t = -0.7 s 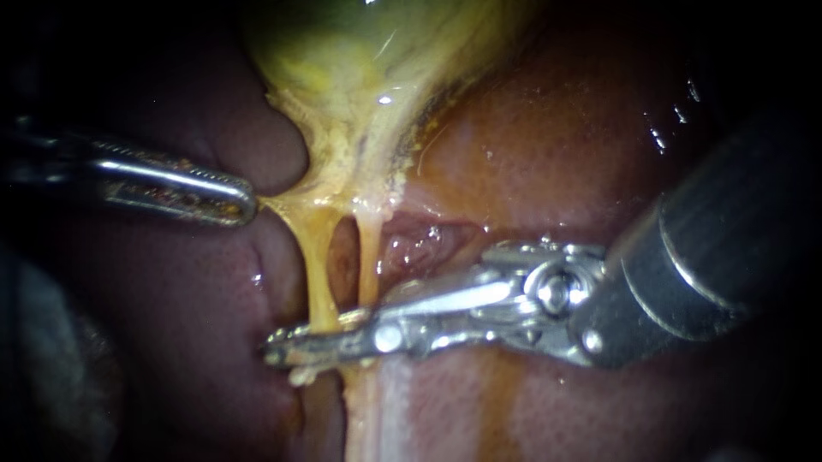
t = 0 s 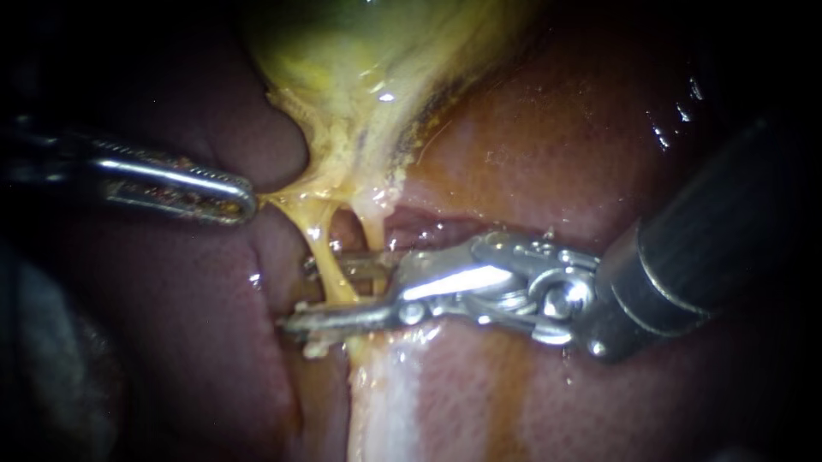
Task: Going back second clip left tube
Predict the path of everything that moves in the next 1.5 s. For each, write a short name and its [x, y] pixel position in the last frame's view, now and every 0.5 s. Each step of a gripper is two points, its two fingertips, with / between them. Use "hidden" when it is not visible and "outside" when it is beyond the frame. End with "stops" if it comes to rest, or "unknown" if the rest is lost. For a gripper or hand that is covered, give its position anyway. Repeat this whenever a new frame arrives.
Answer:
white surgical clip: [326, 321] [335, 314] [338, 316] [350, 320]
white surgical clip: [342, 339] [344, 336] [347, 338] [358, 343]
yellow tissue tube: [334, 282] [334, 280] [336, 282] [357, 284]
left gripper: [256, 198]/[252, 209] [256, 199]/[252, 210] [262, 202]/[258, 215] [301, 225]/[296, 237]
right gripper: [306, 266]/[280, 326] [378, 243]/[364, 318] [474, 215]/[469, 300] [505, 211]/[503, 298]

